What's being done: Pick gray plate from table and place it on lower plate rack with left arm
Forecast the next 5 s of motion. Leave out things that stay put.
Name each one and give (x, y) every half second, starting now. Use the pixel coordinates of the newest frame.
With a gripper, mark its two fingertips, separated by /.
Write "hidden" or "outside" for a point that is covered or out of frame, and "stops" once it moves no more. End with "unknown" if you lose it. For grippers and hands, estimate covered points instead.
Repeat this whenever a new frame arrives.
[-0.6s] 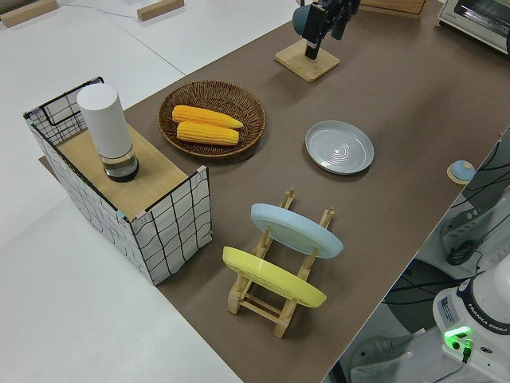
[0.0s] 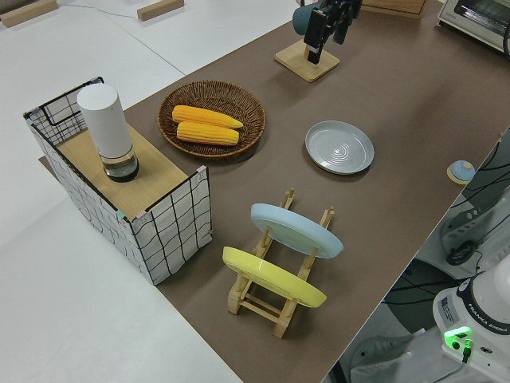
gray plate: (339, 147) (339, 147) (339, 147) (339, 147) (339, 147) (339, 147) (339, 147) (340, 146) (341, 139) (343, 124) (351, 95)
black robot gripper: (313, 62)/(338, 42) (315, 75)/(338, 55) (316, 88)/(339, 67) (315, 117)/(335, 96) (313, 149)/(332, 127) (315, 163)/(332, 141) (319, 169)/(333, 148) (323, 169)/(331, 156) (326, 158)/(329, 153) (329, 138)/(332, 133) (338, 107)/(340, 101)

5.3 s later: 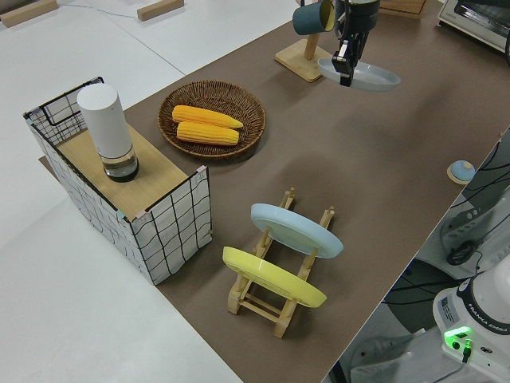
gray plate: (359, 74) (351, 88) (344, 102) (336, 117) (325, 148) (313, 178) (310, 190) (312, 192) stops
black robot gripper: (345, 85)/(347, 79) (340, 90)/(343, 84) (335, 95)/(338, 90) (330, 102)/(333, 97) (322, 132)/(325, 128) (314, 163)/(317, 158) (312, 169)/(316, 161) (313, 163)/(319, 151) (313, 157)/(322, 140) (319, 129)/(331, 110) (327, 97)/(341, 78)

